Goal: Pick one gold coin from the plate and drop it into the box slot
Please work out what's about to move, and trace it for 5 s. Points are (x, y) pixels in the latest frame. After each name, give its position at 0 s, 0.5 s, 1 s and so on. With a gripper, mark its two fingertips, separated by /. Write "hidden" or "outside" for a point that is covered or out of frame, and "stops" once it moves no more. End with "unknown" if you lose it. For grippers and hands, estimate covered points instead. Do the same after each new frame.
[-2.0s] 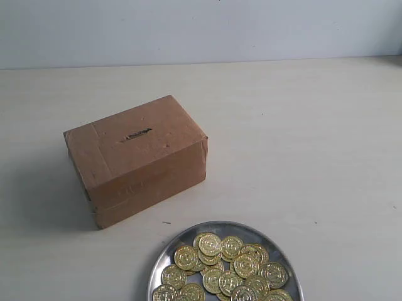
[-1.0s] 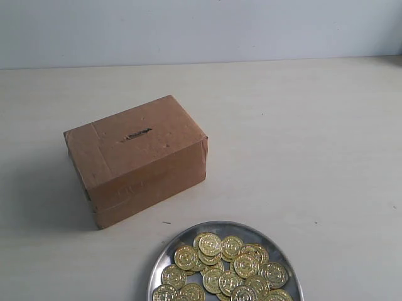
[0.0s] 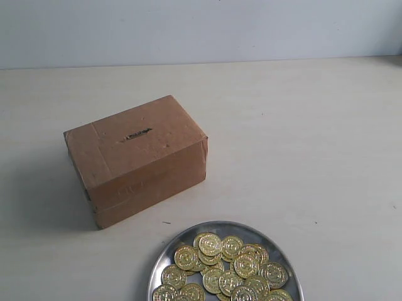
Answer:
robot's right gripper: outside outside outside (364, 177)/(364, 177) (303, 175)/(303, 175) (265, 210)/(265, 210) (236, 287)/(236, 284) outside/(249, 280) outside/(264, 291) outside/(282, 296) outside/(271, 278)

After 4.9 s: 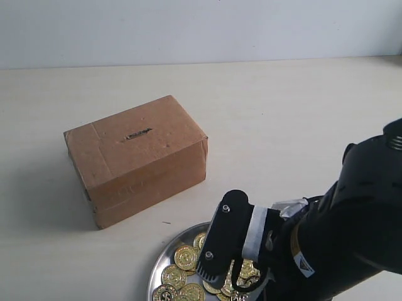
robot's right gripper: outside/(271, 280) outside/(276, 281) outside/(277, 288) outside/(274, 286) outside/(277, 285) outside/(281, 285) outside/(277, 287) outside/(277, 287) outside/(275, 290) outside/(272, 293) outside/(271, 292)

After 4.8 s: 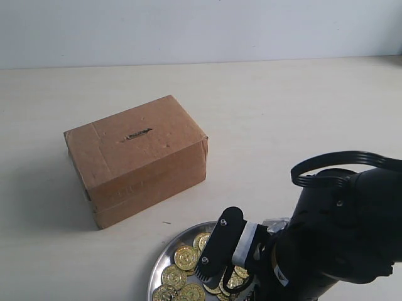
gold coin: hidden hidden hidden hidden hidden (243, 292) (236, 270) (235, 258) (239, 240) (242, 222) (240, 220)
robot's left gripper: outside outside outside outside outside outside outside (68, 208)/(80, 198) (150, 222)/(159, 212) (195, 212)/(211, 207) (220, 224)/(240, 220)
robot's right gripper: outside/(272, 292) outside/(267, 284) outside/(261, 277) outside/(247, 273) outside/(249, 275) outside/(255, 282) outside/(246, 267) (230, 287)/(237, 244) (225, 255)/(231, 214) (236, 245)/(242, 208) (235, 244)/(242, 206)

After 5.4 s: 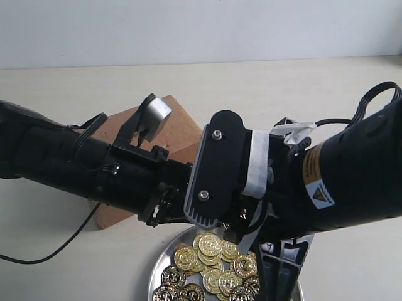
gold coin: (235, 216) (234, 216) (233, 215) (231, 215) (208, 198) (168, 158) (137, 128) (135, 125) (139, 131) hidden hidden
robot's left gripper: (229, 223)/(247, 218) (235, 224)/(242, 223) (237, 226)/(239, 226) (237, 227)/(239, 227) (217, 216)/(219, 217) (153, 130)/(155, 131) (133, 131)/(135, 133) (139, 125)/(140, 127) (140, 135)/(142, 137) (135, 124)/(143, 141) (75, 6)/(76, 6)
robot's right gripper: (229, 241)/(236, 204) (226, 240)/(234, 203) (225, 240)/(233, 203) (225, 241)/(233, 202) (234, 264)/(248, 201) (266, 225)/(266, 225) (268, 226)/(268, 226) (268, 226)/(268, 226) (268, 226)/(268, 226) (262, 222)/(262, 222) (172, 122)/(172, 122)

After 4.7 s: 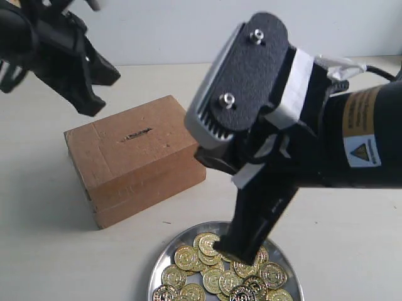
robot's left gripper: (122, 81)/(122, 82) outside outside outside outside outside outside outside outside outside outside
robot's right gripper: (203, 161)/(203, 160) (176, 108)/(176, 108) outside outside outside outside outside outside outside outside outside

